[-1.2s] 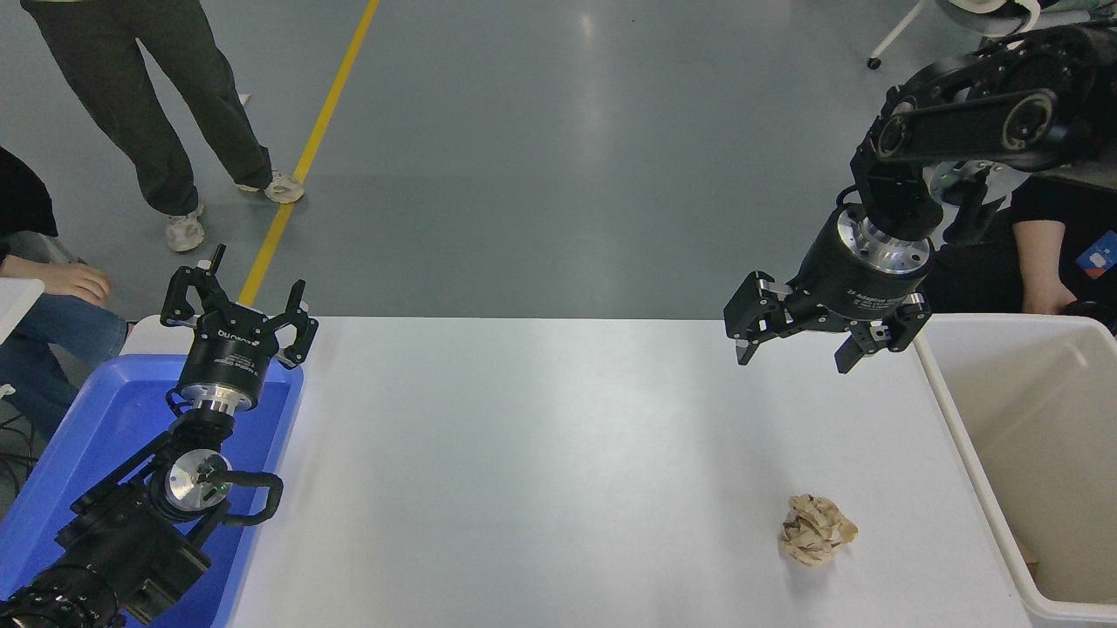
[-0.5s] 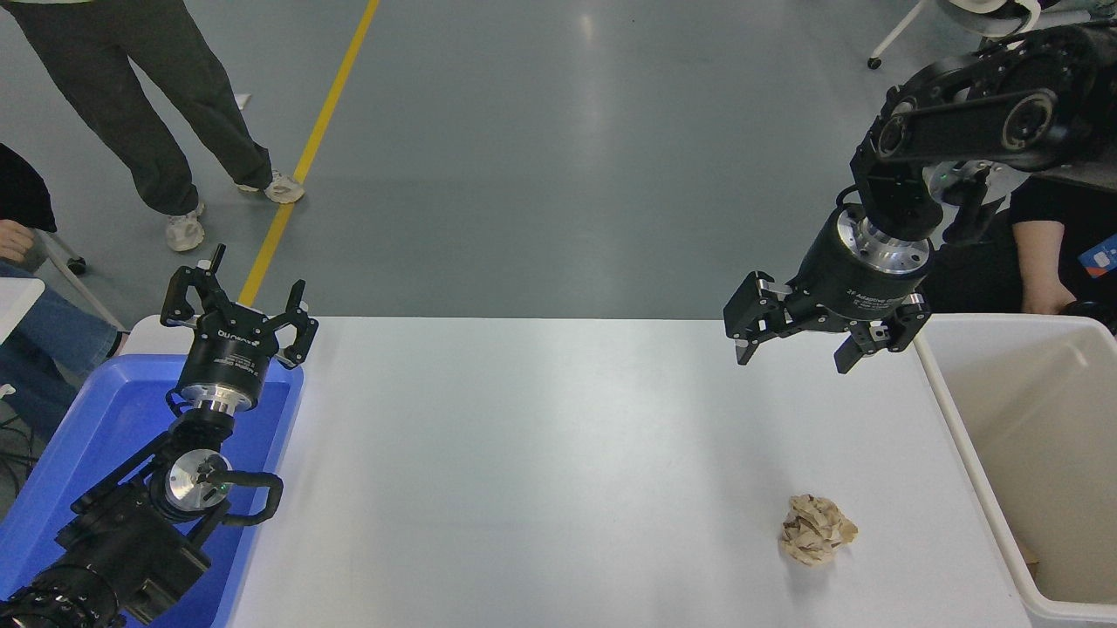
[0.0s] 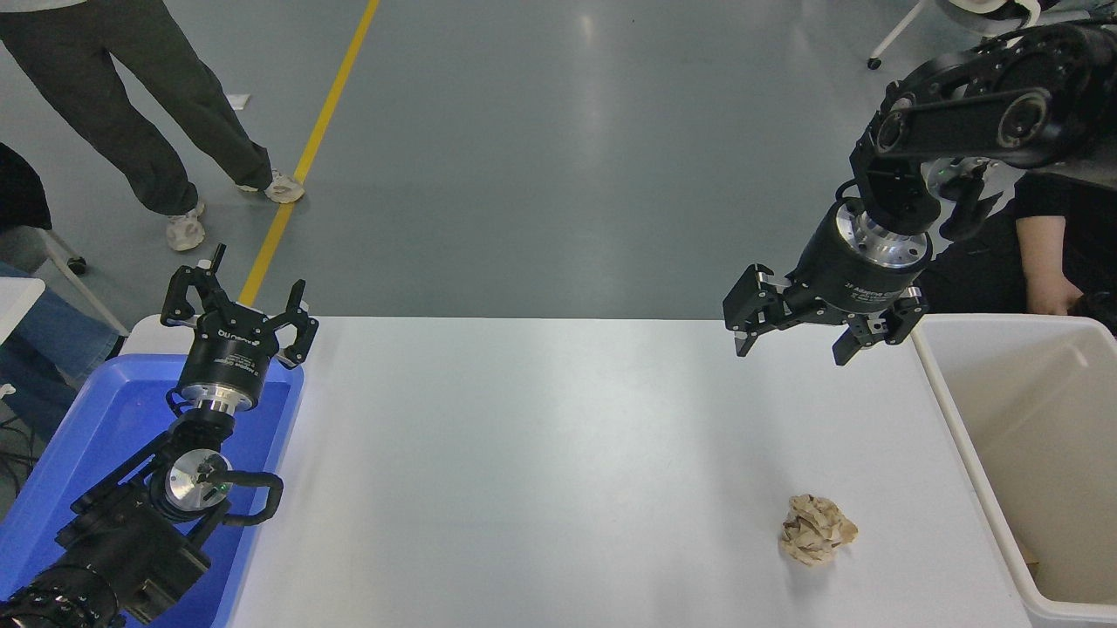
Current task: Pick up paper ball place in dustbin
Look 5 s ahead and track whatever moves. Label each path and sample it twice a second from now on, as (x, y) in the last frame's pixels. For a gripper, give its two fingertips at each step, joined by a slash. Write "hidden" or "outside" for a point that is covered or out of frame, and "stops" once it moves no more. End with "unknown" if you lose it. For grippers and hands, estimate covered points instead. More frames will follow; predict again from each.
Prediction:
crumpled brown paper ball: (817, 530) (817, 530) (817, 530) (817, 530) (817, 530) (817, 530) (811, 531) (815, 539) (827, 545) (840, 497) (860, 384)
robot's right gripper: (747, 352)/(838, 362) (753, 346)/(843, 357) (754, 359)/(843, 372) (793, 391)/(874, 411) (820, 440)/(897, 462) (812, 477)/(888, 503) (788, 506)/(861, 535) (781, 529)/(846, 558) (828, 547)/(828, 547) (845, 487)/(845, 487) (854, 362)/(854, 362)

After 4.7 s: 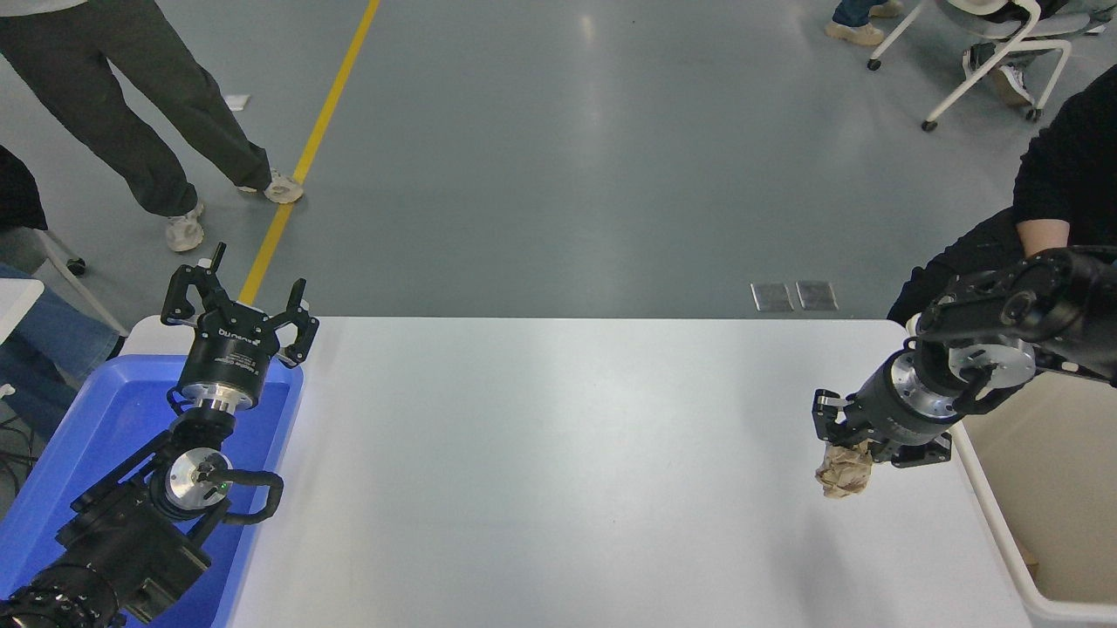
crumpled brown paper ball: (845, 467) (869, 336) (885, 297) (926, 289) (1006, 301) hidden hidden hidden (1091, 466) hidden hidden
robot's right gripper: (844, 449)/(844, 449) (867, 324)/(867, 324) (879, 290)/(879, 290) (914, 283)/(914, 283) (1024, 290)/(1024, 290) (1096, 336)/(1096, 336) outside outside (1095, 413)/outside (1069, 358)/outside (970, 217)/(1023, 272)

